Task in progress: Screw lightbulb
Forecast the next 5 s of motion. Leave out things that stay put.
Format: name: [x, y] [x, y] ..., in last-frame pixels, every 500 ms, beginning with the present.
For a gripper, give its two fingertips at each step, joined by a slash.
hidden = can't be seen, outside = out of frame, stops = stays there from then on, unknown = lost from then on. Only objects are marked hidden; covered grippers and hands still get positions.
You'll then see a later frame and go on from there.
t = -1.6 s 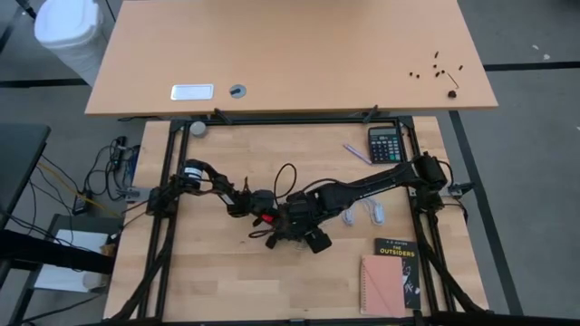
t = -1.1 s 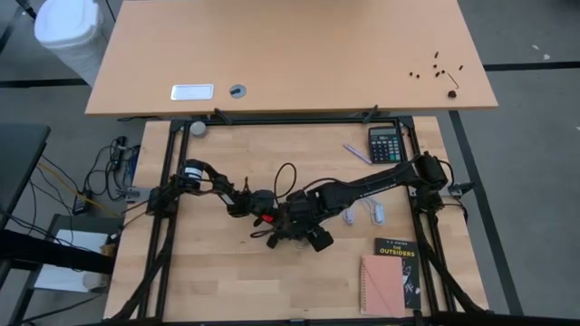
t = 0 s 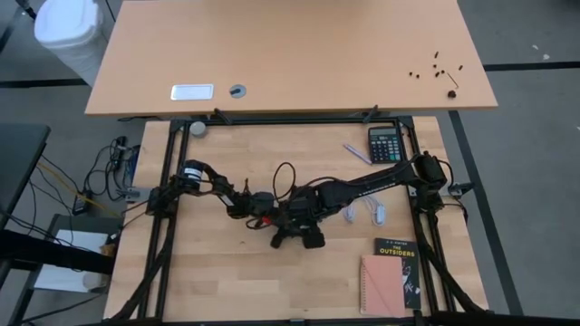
robot's right gripper: [305, 234]/[302, 219] [303, 234]/[307, 220] [298, 231]/[309, 220] [297, 227]/[311, 222] [297, 227]/[312, 225] [293, 226]/[313, 222] [299, 222]/[319, 217] [297, 222]/[317, 216] [298, 220]/[317, 213] [300, 219]/[316, 208] [300, 221]/[312, 206]

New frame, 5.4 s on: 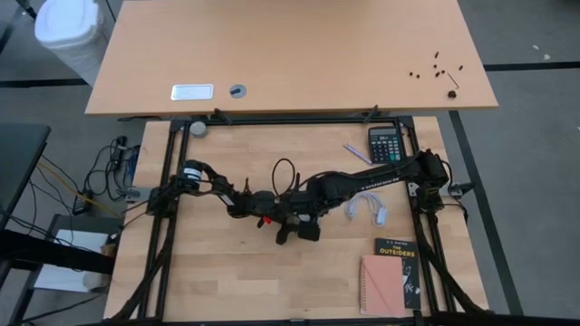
robot's right gripper: [304, 225]/[308, 205] [307, 223]/[303, 202] [309, 226]/[299, 208] [311, 224]/[297, 210] [311, 222]/[295, 212] [310, 223]/[296, 215] [309, 225]/[297, 215] [308, 230]/[299, 218] [306, 233]/[302, 218] [304, 234]/[306, 219] [300, 233]/[310, 222]

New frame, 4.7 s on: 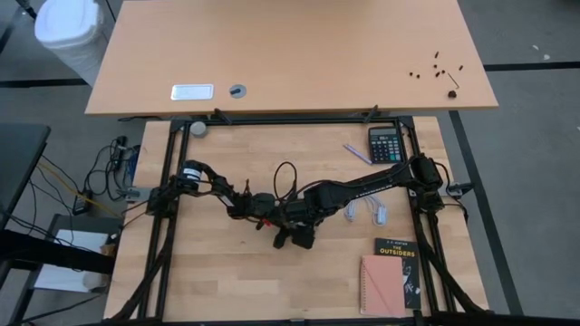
robot's right gripper: [302, 235]/[308, 221] [299, 231]/[311, 222] [296, 229]/[309, 217] [298, 221]/[314, 205] [297, 215]/[306, 194] [317, 216]/[312, 191] [321, 231]/[326, 209] [310, 238]/[319, 220] [303, 238]/[309, 218] [310, 248]/[316, 228] [302, 234]/[307, 216]

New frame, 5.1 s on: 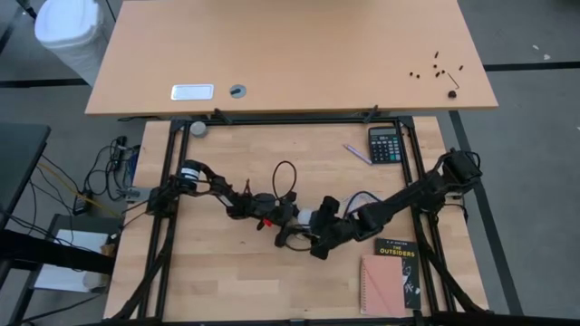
robot's right gripper: [304, 237]/[308, 219] [312, 247]/[317, 229] [305, 232]/[310, 216] [314, 238]/[319, 222] [306, 230]/[310, 215] [314, 236]/[318, 221] [304, 232]/[308, 218] [309, 242]/[312, 227] [305, 225]/[309, 211] [310, 240]/[314, 226] [305, 230]/[309, 216]

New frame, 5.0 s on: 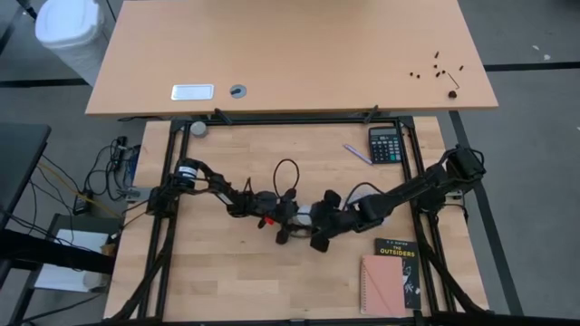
robot's right gripper: [305, 230]/[309, 216] [311, 234]/[315, 221] [307, 233]/[310, 220] [312, 234]/[317, 221] [306, 237]/[310, 224] [321, 235]/[323, 220] [318, 221]/[312, 205] [317, 217]/[309, 197] [312, 226]/[301, 203] [306, 230]/[296, 207] [305, 231]/[295, 209]

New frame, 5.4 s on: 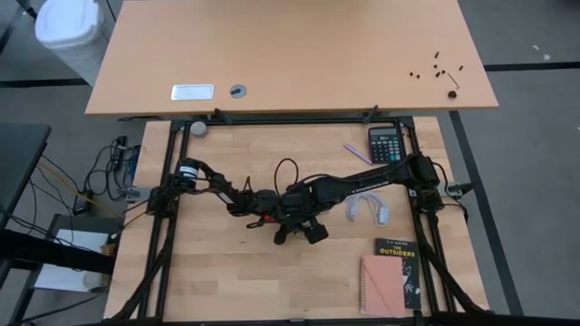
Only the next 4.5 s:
robot's right gripper: [305, 231]/[296, 211] [306, 227]/[299, 213] [305, 226]/[302, 210] [299, 226]/[307, 211] [296, 224]/[308, 211] [294, 219]/[305, 202] [309, 214]/[318, 192] [320, 226]/[333, 205] [317, 236]/[334, 219] [311, 228]/[327, 214]

